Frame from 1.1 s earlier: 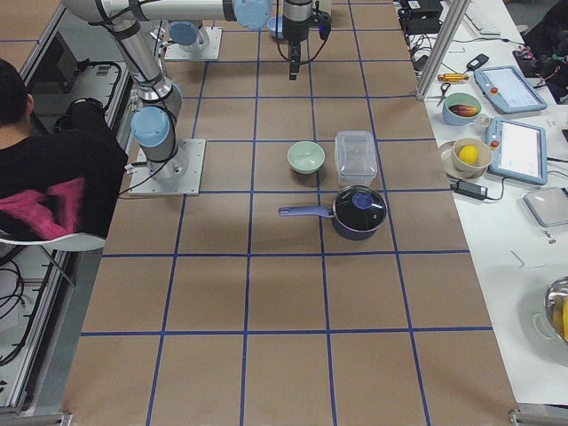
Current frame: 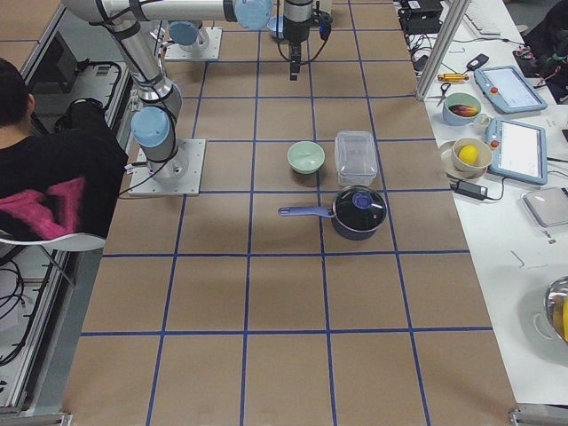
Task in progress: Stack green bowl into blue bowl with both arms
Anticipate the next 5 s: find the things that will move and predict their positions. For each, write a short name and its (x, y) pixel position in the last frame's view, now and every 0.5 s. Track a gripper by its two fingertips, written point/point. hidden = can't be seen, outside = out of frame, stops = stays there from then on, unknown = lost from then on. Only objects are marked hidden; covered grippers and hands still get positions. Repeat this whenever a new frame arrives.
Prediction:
green bowl: (306, 157) (306, 157) (306, 157) (306, 157) (306, 157) (304, 157) (302, 156) (303, 153) (308, 144) (311, 131) (313, 106)
blue bowl: (281, 28) (281, 28) (281, 28) (281, 28) (281, 28) (289, 41) (299, 60) (305, 71) hidden hidden hidden
right gripper: (294, 81)/(294, 76) (294, 83)/(294, 79) (298, 102)/(298, 98) (303, 134)/(303, 129) (308, 166)/(309, 160) (307, 174)/(308, 169) (303, 173)/(304, 170) (304, 170)/(305, 167) (310, 162)/(311, 160) (313, 150)/(313, 148) (315, 121)/(315, 118)
left gripper: outside outside outside outside (280, 36)/(281, 33) (289, 50)/(289, 46) (300, 68)/(301, 65) (308, 84)/(308, 80) (313, 84)/(313, 80) (322, 61)/(322, 58) outside

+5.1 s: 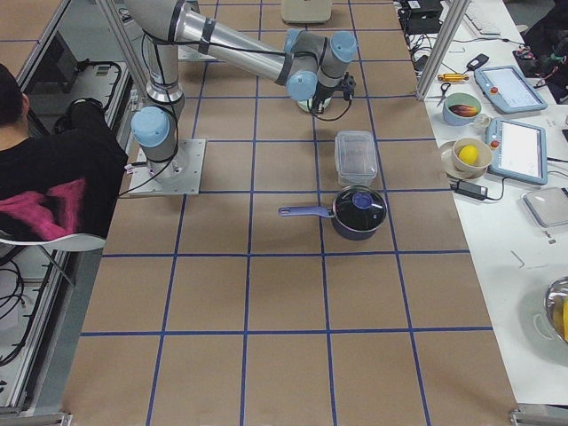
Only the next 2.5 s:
green bowl: (313, 99) (310, 90) (308, 84) (309, 88) stops
right gripper: (315, 113)/(315, 110) (312, 101)/(312, 99) (312, 94)/(311, 91) (315, 98)/(314, 94) (313, 94)/(313, 90) (309, 85)/(309, 81)

